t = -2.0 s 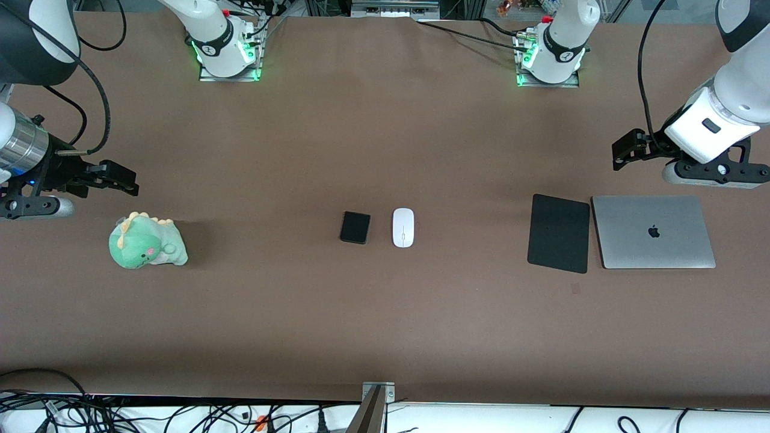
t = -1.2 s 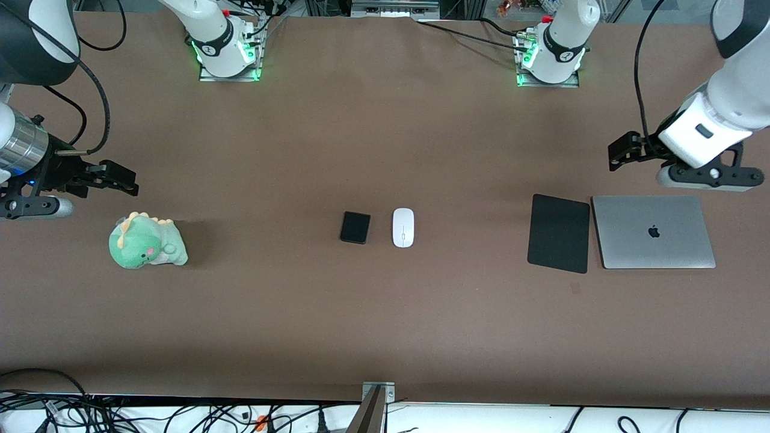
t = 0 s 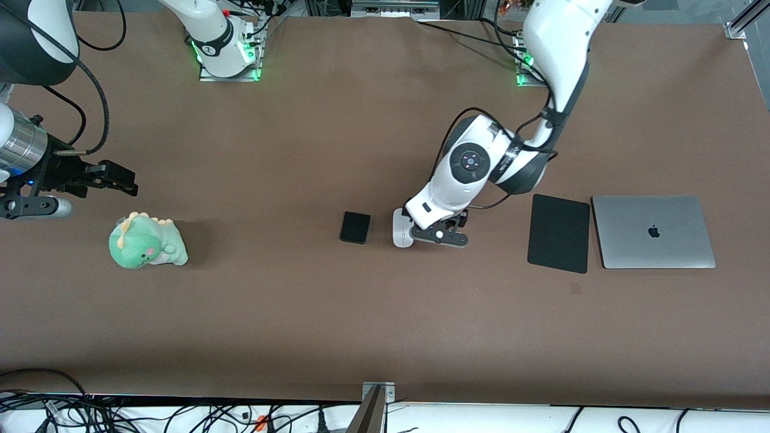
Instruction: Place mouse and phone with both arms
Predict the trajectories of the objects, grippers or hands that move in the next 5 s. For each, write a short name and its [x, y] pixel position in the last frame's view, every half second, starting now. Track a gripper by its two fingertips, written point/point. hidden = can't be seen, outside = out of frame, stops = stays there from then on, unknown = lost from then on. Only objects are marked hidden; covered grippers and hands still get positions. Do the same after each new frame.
white computer mouse: [403, 227] [403, 227] [403, 227] [403, 227] hidden hidden [578, 237] [567, 235] stops
robot's left gripper: [414, 217]/[447, 224] [389, 224]/[420, 230] [388, 227]/[419, 231] [391, 228]/[411, 230] [406, 229]/[427, 230] [514, 237]/[539, 238] [571, 242]/[593, 246] [557, 237]/[578, 242] [552, 231]/[572, 236] [552, 231]/[584, 239] [581, 219]/[619, 229]
robot's right gripper: [89, 193]/[134, 192] [89, 193]/[134, 192] [89, 193]/[134, 192] [89, 193]/[134, 192] [93, 193]/[139, 191] [122, 192]/[166, 188] [193, 224]/[233, 215] [273, 232]/[309, 234] [307, 234]/[340, 242] [335, 231]/[365, 240] [336, 227]/[367, 234]

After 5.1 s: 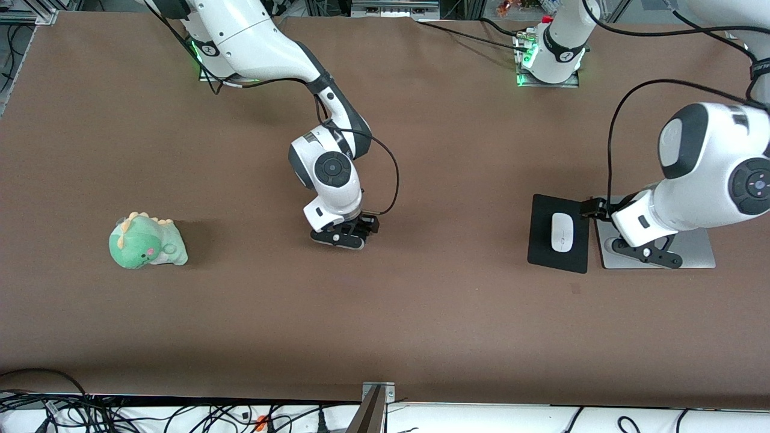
small black folded phone: [355, 227] [355, 227] [355, 227] [341, 230] [289, 246] [232, 249] [231, 243] stops
robot's left gripper: [584, 215]/[623, 226] [606, 198]/[649, 211] [627, 161]/[675, 167] [626, 160]/[675, 165] [624, 163]/[673, 167] [621, 165]/[669, 170] [615, 168]/[663, 171] stops
robot's right gripper: [336, 226]/[367, 232] [338, 223]/[368, 227] [341, 223]/[366, 226] [327, 229]/[353, 230] [275, 247]/[302, 245] [218, 247]/[244, 245] [218, 241]/[244, 239] [215, 239]/[246, 236] [208, 240]/[240, 237] [168, 241]/[206, 239] [119, 200]/[160, 200]

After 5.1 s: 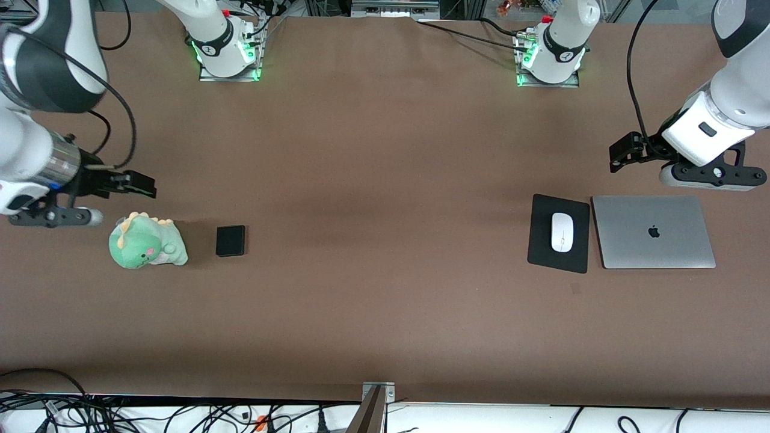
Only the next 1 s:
robot's right gripper: [111, 194]/[153, 194] [81, 178]/[126, 178] [72, 177]/[118, 178]

